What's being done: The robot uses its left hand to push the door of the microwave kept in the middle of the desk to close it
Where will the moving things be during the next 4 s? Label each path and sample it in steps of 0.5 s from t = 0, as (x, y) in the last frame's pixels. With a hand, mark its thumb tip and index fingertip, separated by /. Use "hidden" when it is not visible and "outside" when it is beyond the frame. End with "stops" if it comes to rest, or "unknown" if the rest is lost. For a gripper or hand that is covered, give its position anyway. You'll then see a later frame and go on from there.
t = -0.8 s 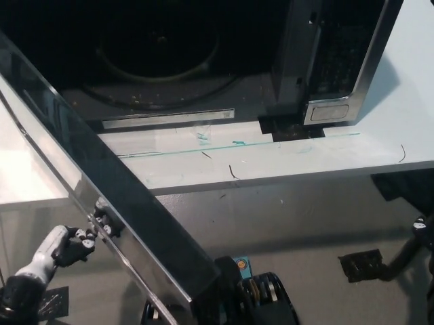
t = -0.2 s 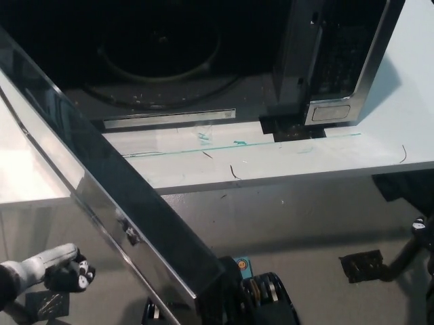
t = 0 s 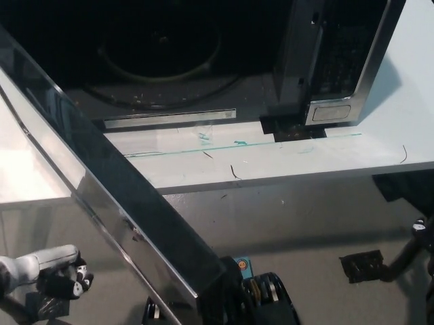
microwave door: (111, 188) (112, 187) (129, 173) (164, 124) (168, 81) (158, 72) stops
left hand: (82, 290)/(83, 274) (82, 258)/(84, 238) (100, 214)/(99, 192) (132, 162)/(127, 142) (138, 131)/(133, 115) (139, 117)/(134, 101) (139, 155)/(134, 142) (140, 231)/(130, 220) (101, 245)/(89, 237)
right hand: (416, 227)/(424, 221) (418, 238)/(426, 233) (420, 248)/(427, 243) (421, 254)/(428, 249) (422, 254)/(429, 249) (421, 254)/(428, 249) (421, 253)/(428, 248) (422, 253)/(429, 248) (422, 249)/(429, 245)

